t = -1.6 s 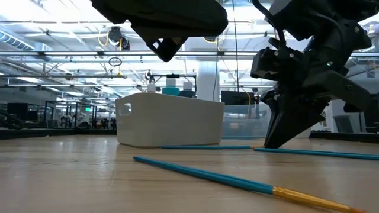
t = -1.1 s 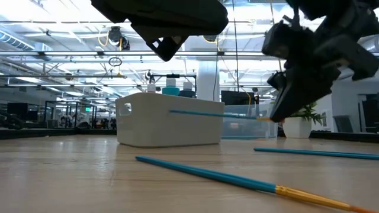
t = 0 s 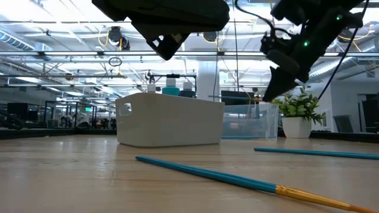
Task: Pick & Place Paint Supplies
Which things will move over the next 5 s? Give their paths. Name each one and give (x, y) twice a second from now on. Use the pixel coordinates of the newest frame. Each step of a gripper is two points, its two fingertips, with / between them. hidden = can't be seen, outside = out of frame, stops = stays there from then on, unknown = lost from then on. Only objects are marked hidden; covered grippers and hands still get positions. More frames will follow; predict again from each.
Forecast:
thin blue paintbrush: (239, 98) (241, 122) (243, 137) stops
blue paintbrush: (345, 156) (345, 156) (345, 156) (345, 156) (345, 156) (345, 156) (343, 155) (341, 154) (317, 116) (264, 69) (239, 90)
robot's left gripper: (224, 20)/(223, 15) (224, 20)/(223, 15) (225, 20)/(224, 14) (228, 23)/(228, 17) (227, 27)/(227, 22) stops
robot's right gripper: (263, 97)/(263, 97) (265, 101)/(266, 101) (261, 31)/(257, 46) outside outside outside outside outside outside (296, 57)/(296, 57) (267, 94)/(267, 94)

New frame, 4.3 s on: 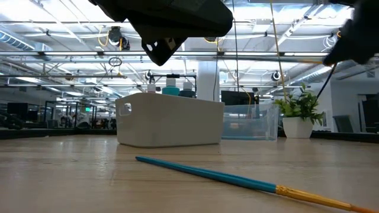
blue paintbrush: (277, 59) (246, 83) (238, 95) (238, 109) (242, 135) stops
blue paintbrush with gold ferrule: (261, 186) (261, 186) (261, 186) (261, 186) (261, 186) (256, 182) (234, 160) (227, 124) (215, 45) (211, 11) (214, 17)
robot's left gripper: (228, 27)/(228, 21) (228, 27)/(227, 22) (228, 27)/(227, 22) (201, 29)/(198, 24) (184, 112)/(159, 118) (174, 180)/(155, 192) (155, 191)/(154, 192) (172, 167)/(172, 167) (187, 37)/(187, 37) (188, 16)/(188, 16) (190, 24)/(190, 24)
robot's right gripper: (330, 62)/(330, 62) (267, 76)/(267, 76) (269, 106)/(269, 106) (257, 92)/(260, 97) (242, 31)/(240, 44) (246, 15)/(242, 30) (246, 15)/(242, 30) outside/(245, 4) outside outside/(255, 9) outside/(252, 6)

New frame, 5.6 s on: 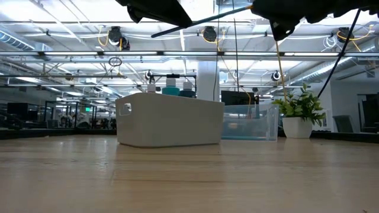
blue paintbrush with gold ferrule: (216, 17) (222, 37) (229, 61) (235, 98) (240, 135) stops
robot's left gripper: (190, 24)/(190, 24) outside outside outside outside outside (80, 11)/(75, 5) (76, 32)/(72, 27) (76, 48)/(72, 44) (74, 51)/(70, 47) (75, 51)/(70, 47)
robot's right gripper: (252, 3)/(250, 6) outside (262, 57)/(262, 57) (255, 91)/(255, 91) (246, 71)/(252, 78) (282, 51)/(281, 65) (302, 38)/(291, 54) (308, 39)/(295, 54) (325, 33)/(303, 47) (312, 55)/(296, 65) (312, 57)/(297, 67)

